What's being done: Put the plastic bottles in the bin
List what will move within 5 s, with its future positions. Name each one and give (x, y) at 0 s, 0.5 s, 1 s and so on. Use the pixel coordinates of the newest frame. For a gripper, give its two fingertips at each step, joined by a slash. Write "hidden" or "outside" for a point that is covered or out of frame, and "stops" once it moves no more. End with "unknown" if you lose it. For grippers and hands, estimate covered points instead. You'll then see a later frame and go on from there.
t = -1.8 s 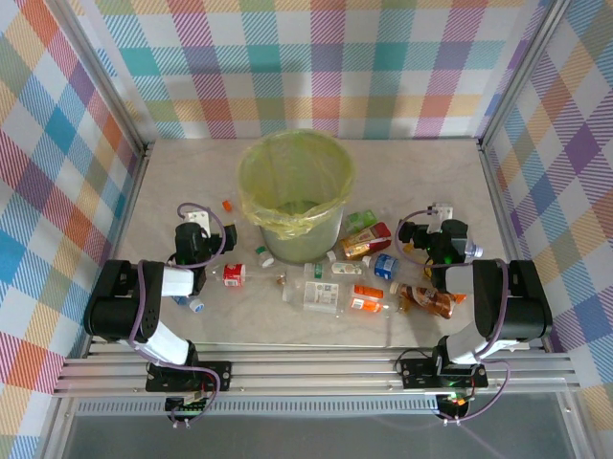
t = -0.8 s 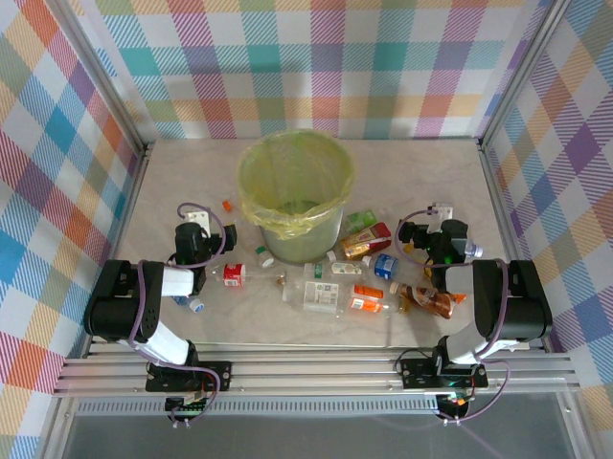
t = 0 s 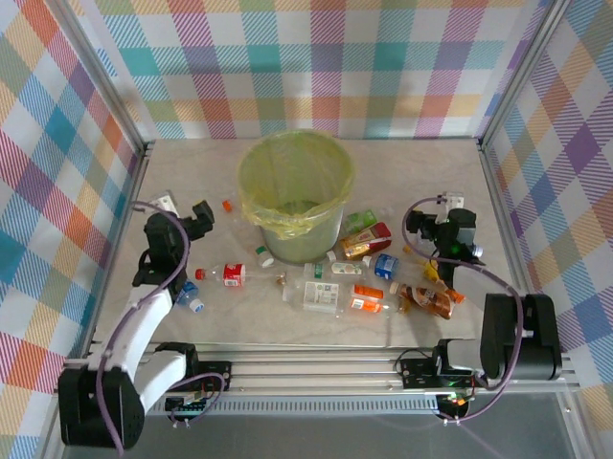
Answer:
clear bottle with blue label and white cap: (180, 286) (180, 286) (180, 286) (180, 286) (175, 291) (192, 242) (210, 193) (265, 159) (312, 154) (309, 175) (307, 187)
robot's left gripper: (165, 217)/(199, 204) (159, 278)/(186, 252) (165, 300)/(190, 273) (166, 299)/(184, 275) (168, 298)/(179, 279) (155, 281)/(166, 263) (175, 206)/(189, 192) (284, 128)/(304, 126) (306, 152)/(325, 159) (302, 169)/(318, 179) (303, 189)/(317, 200)

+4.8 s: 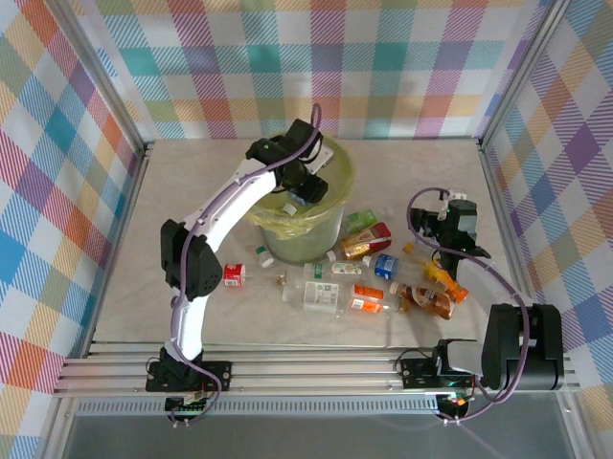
clear bottle with blue label and white cap: (307, 185) (306, 190) (304, 196) (300, 202) (299, 210) stops
robot's left gripper: (303, 181)/(318, 192) (301, 196)/(315, 207) (296, 196)/(313, 211) (292, 187)/(315, 205) (271, 136)/(307, 152) (184, 187)/(226, 178) (164, 263)/(190, 237) (198, 283)/(218, 254) (215, 287)/(231, 257) (224, 287)/(240, 257) (226, 289)/(240, 261)

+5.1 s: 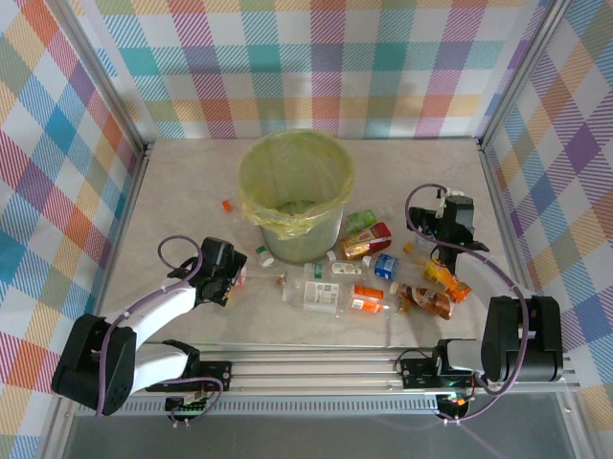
clear bottle with red label and red cap: (243, 275) (242, 277) (230, 269) (197, 247) (184, 204) (240, 152) (303, 158) (310, 177) (310, 190) (309, 199) (310, 203)
robot's left gripper: (226, 289)/(239, 262) (227, 289)/(236, 268) (215, 277)/(222, 256) (170, 254)/(184, 235) (138, 193)/(160, 178) (224, 122)/(247, 116) (294, 140)/(317, 143) (298, 161)/(319, 167) (301, 173)/(322, 179) (304, 186)/(325, 193) (300, 185)/(328, 194)

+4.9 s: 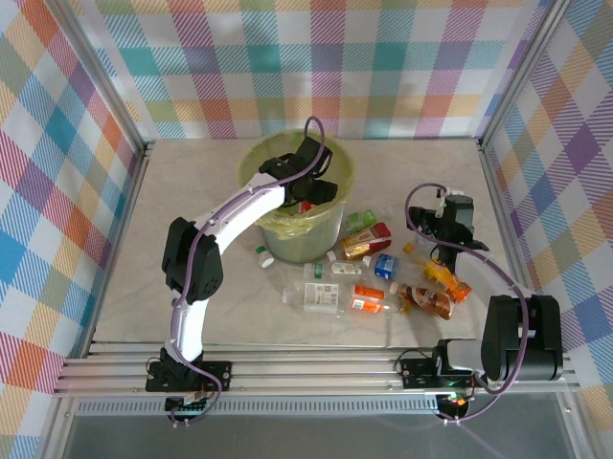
clear bottle with green neck band: (250, 238) (250, 238) (250, 238) (250, 238) (250, 238) (250, 238) (250, 238) (248, 238) (237, 237) (202, 228) (195, 183)
robot's left gripper: (301, 186)/(327, 195) (291, 167)/(323, 175) (235, 144)/(279, 147) (161, 190)/(199, 173) (193, 231)/(221, 211) (217, 237)/(240, 216) (229, 242)/(250, 222) (231, 240)/(247, 224) (224, 235)/(238, 224) (176, 220)/(194, 208) (154, 172)/(173, 159)
robot's right gripper: (416, 211)/(449, 216) (416, 211)/(449, 216) (416, 211)/(449, 216) (416, 211)/(449, 216) (419, 205)/(453, 212) (422, 213)/(458, 223) (414, 225)/(450, 235) stops

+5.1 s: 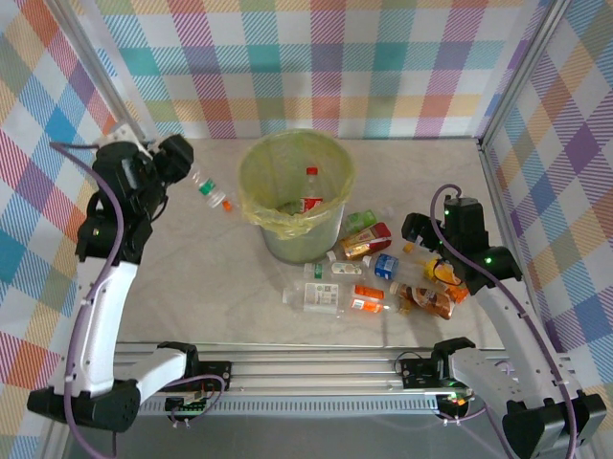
clear bottle with green neck band: (194, 172) (268, 151) (285, 172) (288, 190) (288, 200) (288, 208) (287, 214) stops
robot's left gripper: (162, 153)/(181, 141) (251, 115)/(272, 110) (278, 141)/(299, 144) (282, 164)/(302, 167) (282, 168)/(304, 173) (275, 153)/(309, 160) (224, 102)/(267, 108) (185, 127)/(221, 126) (216, 168)/(245, 175) (232, 187)/(257, 195) (239, 189)/(264, 200)
robot's right gripper: (412, 223)/(447, 234) (411, 224)/(446, 236) (414, 226)/(448, 240) (417, 236)/(453, 251) (420, 246)/(455, 263) (419, 246)/(453, 262) (418, 245)/(452, 261) (417, 242)/(451, 258) stops

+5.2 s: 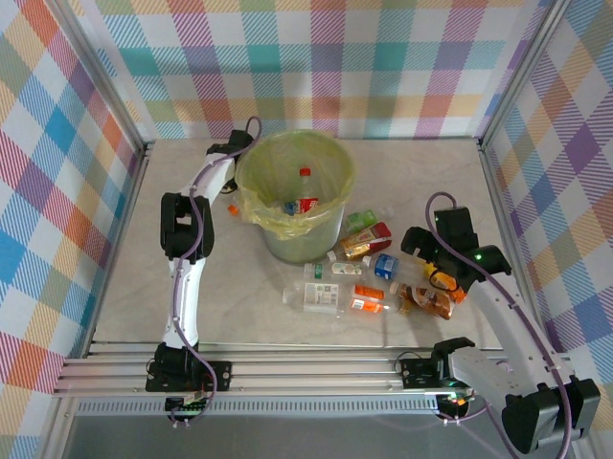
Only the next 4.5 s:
clear bottle with orange cap: (235, 187) (224, 181) (213, 175) (197, 147) (223, 134) (255, 148) (284, 167) (287, 186) (286, 197) (283, 199)
robot's left gripper: (236, 189)/(260, 198) (223, 191)/(239, 192) (207, 188)/(223, 185) (188, 146)/(205, 141) (218, 127)/(236, 124) (276, 140)/(294, 141) (279, 161)/(297, 161) (272, 177)/(297, 178) (266, 174)/(297, 174) (239, 160)/(278, 156)
robot's right gripper: (411, 241)/(446, 255) (408, 239)/(442, 254) (407, 241)/(441, 255) (404, 240)/(437, 255) (403, 242)/(434, 257) (403, 241)/(435, 258) (398, 245)/(430, 259) (375, 260)/(409, 261) (341, 290)/(373, 271) (330, 302)/(357, 277)

